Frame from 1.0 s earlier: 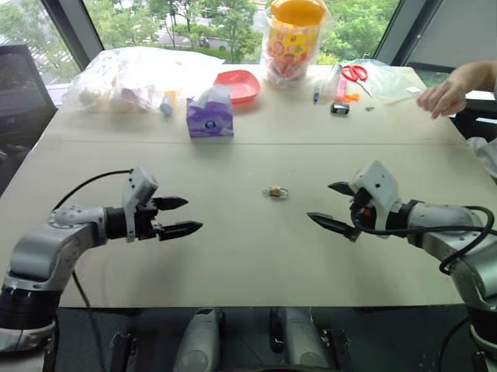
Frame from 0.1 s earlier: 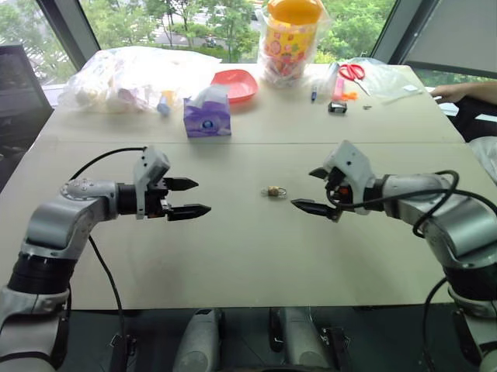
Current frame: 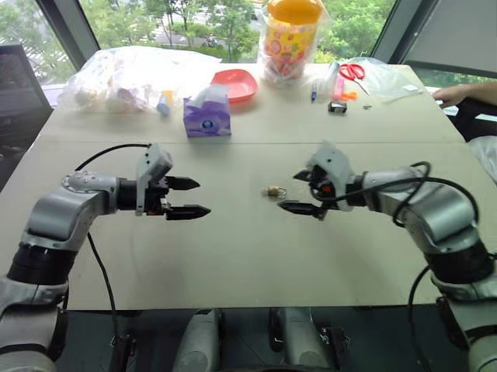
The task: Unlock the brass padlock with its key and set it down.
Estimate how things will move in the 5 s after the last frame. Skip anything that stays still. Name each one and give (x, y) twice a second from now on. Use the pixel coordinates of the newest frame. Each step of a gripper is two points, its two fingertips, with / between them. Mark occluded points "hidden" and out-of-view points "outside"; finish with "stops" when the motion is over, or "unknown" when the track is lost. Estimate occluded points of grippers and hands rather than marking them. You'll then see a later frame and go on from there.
brass padlock: (276, 191) (276, 191) (272, 191) (263, 158) (262, 159) (262, 161) (265, 167) (262, 164) stops
small silver key: (264, 192) (264, 192) (259, 191) (249, 157) (249, 158) (249, 159) hidden (248, 163) hidden hidden hidden
left gripper: (200, 185)/(211, 211) (204, 189)/(215, 215) (204, 187)/(216, 212) (229, 154)/(240, 167) (243, 150)/(248, 156) (250, 156)/(252, 159) (254, 161)/(255, 164) (240, 148)/(244, 154) (248, 154)/(252, 162) (256, 160)/(259, 165) (256, 161)/(259, 166)
right gripper: (293, 177)/(276, 204) (280, 180)/(266, 198) (269, 185)/(262, 195) (259, 151)/(256, 164) (258, 151)/(256, 165) (258, 153)/(256, 167) (261, 160)/(256, 172) (257, 157)/(255, 170) (257, 156)/(255, 169) (257, 155)/(256, 169) (259, 143)/(252, 180)

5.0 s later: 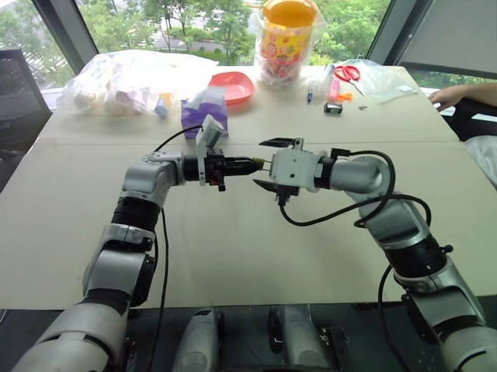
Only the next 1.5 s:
right gripper: (259, 143)/(252, 180) (280, 135)/(260, 163) (282, 144)/(265, 171) (284, 153)/(269, 180)

